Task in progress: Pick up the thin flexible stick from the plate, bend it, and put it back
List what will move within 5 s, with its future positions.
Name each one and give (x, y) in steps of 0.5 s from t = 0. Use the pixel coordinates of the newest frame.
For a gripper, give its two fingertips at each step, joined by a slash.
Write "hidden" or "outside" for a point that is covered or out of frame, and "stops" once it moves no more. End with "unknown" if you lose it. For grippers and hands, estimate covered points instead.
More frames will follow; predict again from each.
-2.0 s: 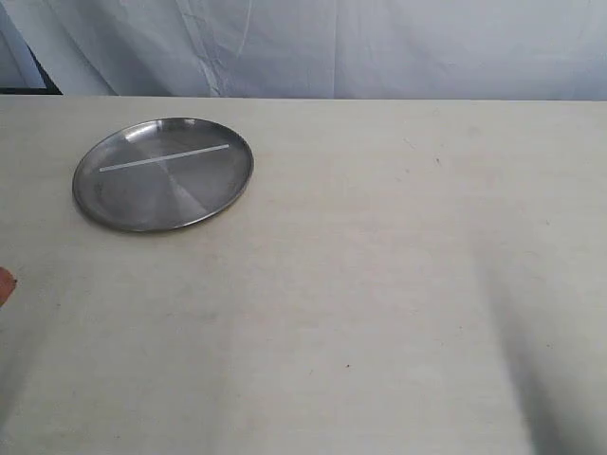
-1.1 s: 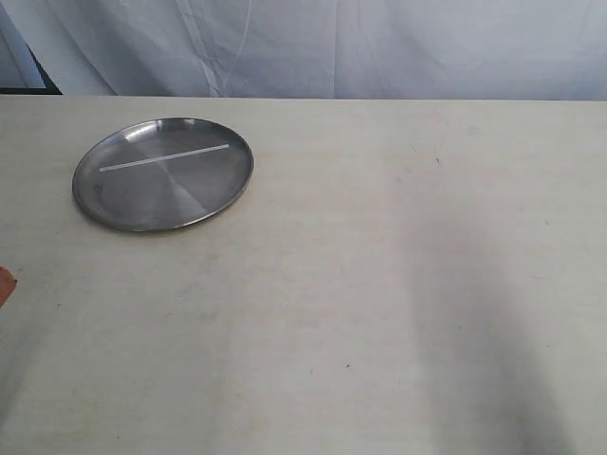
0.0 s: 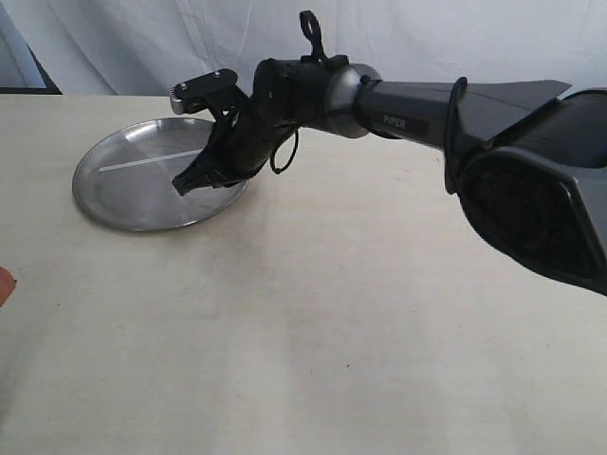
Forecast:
round steel plate: (163, 174) (164, 175) (194, 191) (221, 210) (225, 212) (231, 216) (240, 222) (256, 235) stops
thin translucent glow stick: (164, 158) (165, 158) (198, 171) (226, 190) (230, 190) (237, 192) (246, 197) (265, 212) (270, 212) (273, 209) (289, 199)
robot's right gripper: (211, 180)/(211, 179) (212, 202)/(212, 202) (239, 234)/(239, 234) (260, 233)/(261, 233) (263, 242)/(263, 242) (275, 263)/(275, 263) (285, 278)/(285, 278) (297, 259)/(297, 259) (277, 215)/(299, 187) (290, 225)/(308, 205) (320, 227)/(321, 226)

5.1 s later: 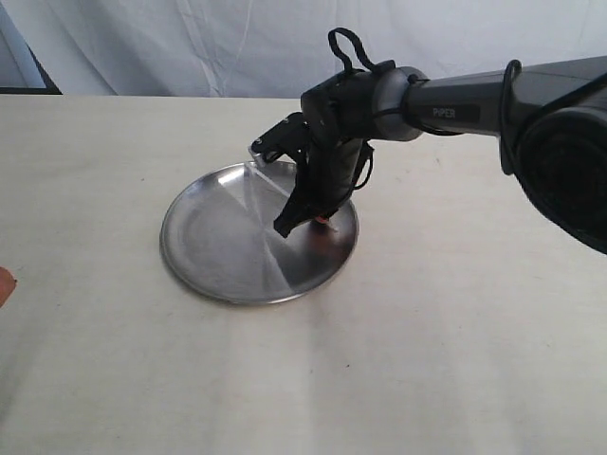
thin translucent glow stick: (292, 197) (286, 219) (272, 227) (279, 224) (285, 220) (284, 214) (272, 203) (252, 230) (151, 208) (21, 275) (0, 346)
robot's left gripper: (1, 276)/(1, 276) (1, 276)/(1, 276) (1, 276)/(1, 276) (1, 276)/(1, 276) (1, 276)/(1, 276) (1, 276)/(1, 276) (1, 276)/(1, 276) outside outside outside outside
robot's right gripper: (320, 228)/(321, 227) (312, 204)/(312, 204) (302, 200)/(302, 200) (288, 237)/(311, 220) (299, 239)/(312, 229) (303, 238)/(304, 236) (287, 216)/(288, 215) (257, 235)/(259, 234) (173, 217)/(176, 216) (35, 289)/(38, 288) outside

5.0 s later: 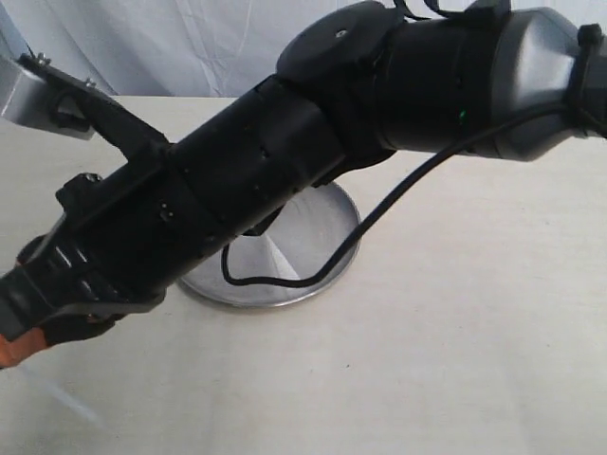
thin translucent glow stick: (0, 346) (1, 362) (5, 360) (11, 326) (21, 303) (60, 265) (214, 190) (271, 208) (274, 228) (275, 233) (275, 233)
robot's right gripper: outside (5, 362)/(30, 340) (3, 431)/(13, 417) (18, 383)/(20, 380) (12, 347)/(14, 344) (74, 321)/(76, 319) (250, 216)/(251, 215) (274, 248)/(292, 236) (286, 239)/(287, 238) (314, 170)/(315, 170) (334, 189)/(335, 188)

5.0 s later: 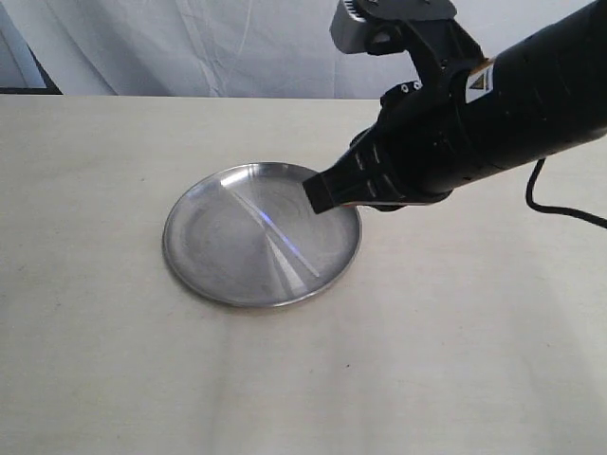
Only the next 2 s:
robot's right gripper: (332, 190)/(332, 190) (454, 127)/(454, 127) outside outside outside

